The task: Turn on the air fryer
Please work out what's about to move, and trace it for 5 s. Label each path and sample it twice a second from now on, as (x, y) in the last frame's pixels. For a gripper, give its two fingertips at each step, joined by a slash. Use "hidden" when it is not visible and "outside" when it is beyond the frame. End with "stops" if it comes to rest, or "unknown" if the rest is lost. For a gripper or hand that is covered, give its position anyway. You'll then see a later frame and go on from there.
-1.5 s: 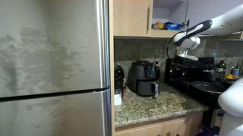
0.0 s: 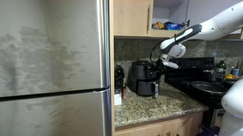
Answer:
robot gripper: (148, 74)/(153, 77) (146, 74)/(148, 75) (145, 75)/(146, 76) (143, 76)/(144, 76) (141, 74)/(142, 75) (141, 73)/(142, 74) (141, 73)/(143, 74) (141, 73)/(143, 73) (141, 72)/(142, 73) (141, 71)/(143, 72) (142, 71)/(143, 71)

